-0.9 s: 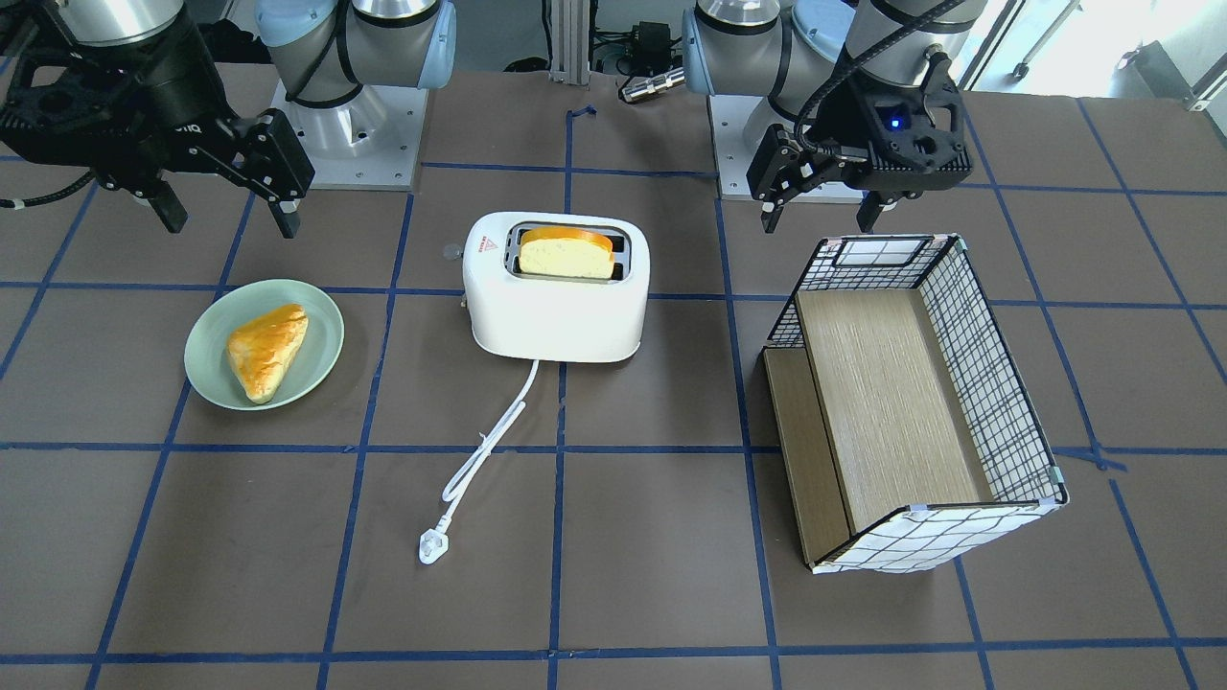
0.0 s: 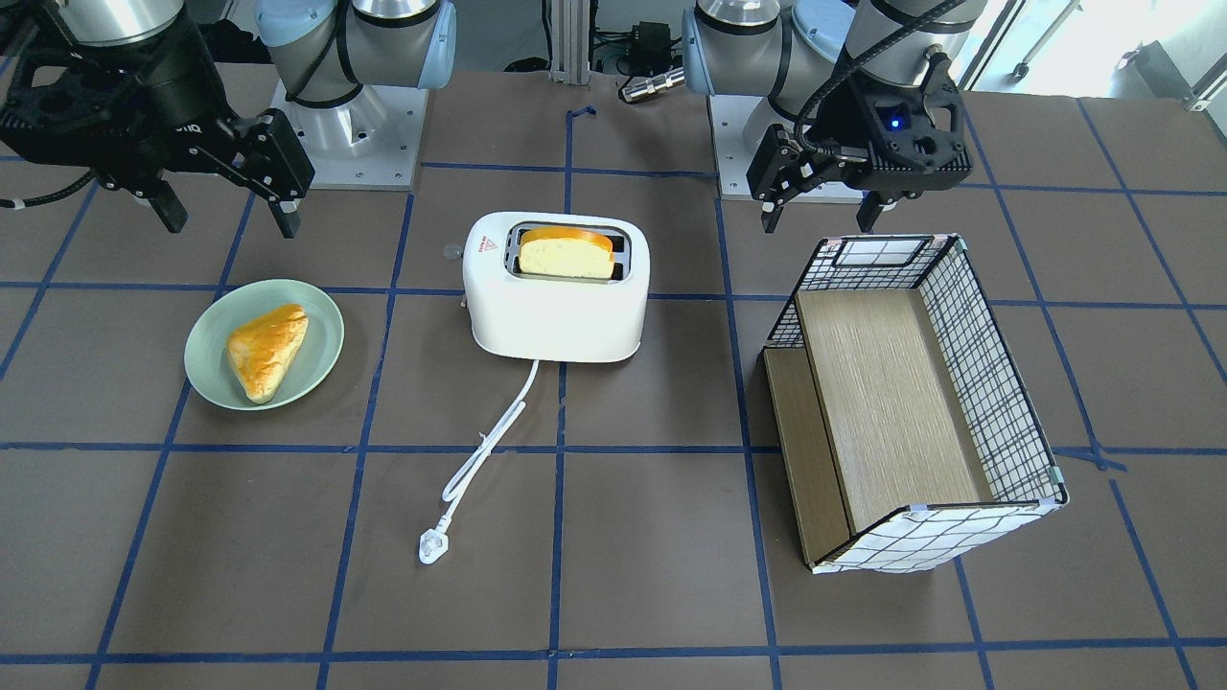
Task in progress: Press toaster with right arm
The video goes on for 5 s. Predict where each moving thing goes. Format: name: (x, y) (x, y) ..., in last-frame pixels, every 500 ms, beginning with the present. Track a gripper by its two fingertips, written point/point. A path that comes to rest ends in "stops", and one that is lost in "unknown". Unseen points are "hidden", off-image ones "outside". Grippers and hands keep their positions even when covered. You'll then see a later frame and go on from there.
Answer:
robot's right gripper: (291, 235)/(187, 229) (291, 235)/(186, 229) (292, 168)/(215, 156) (312, 92)/(308, 91) (337, 156)/(337, 156) (369, 219)/(369, 219) (414, 232)/(414, 232) (439, 239)/(438, 239) (444, 254)/(443, 254) (452, 257)/(452, 257) (457, 257)/(457, 257)

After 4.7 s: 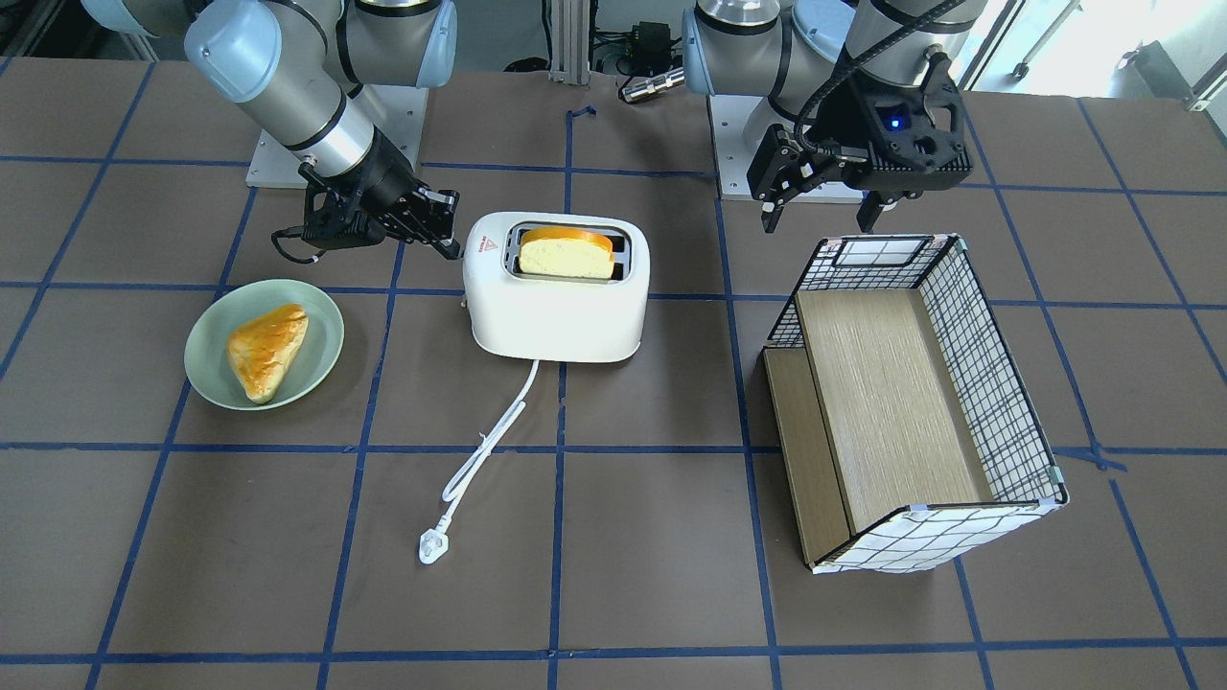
robot's right gripper: (454, 256)/(454, 256) (458, 260)/(458, 260) (458, 271)/(458, 271) (457, 277)/(457, 277) (431, 281)/(431, 281) (388, 279)/(387, 279) (340, 264)/(335, 263) (328, 230)/(268, 225) (306, 202)/(203, 199) (293, 201)/(185, 199) (269, 234)/(156, 229)

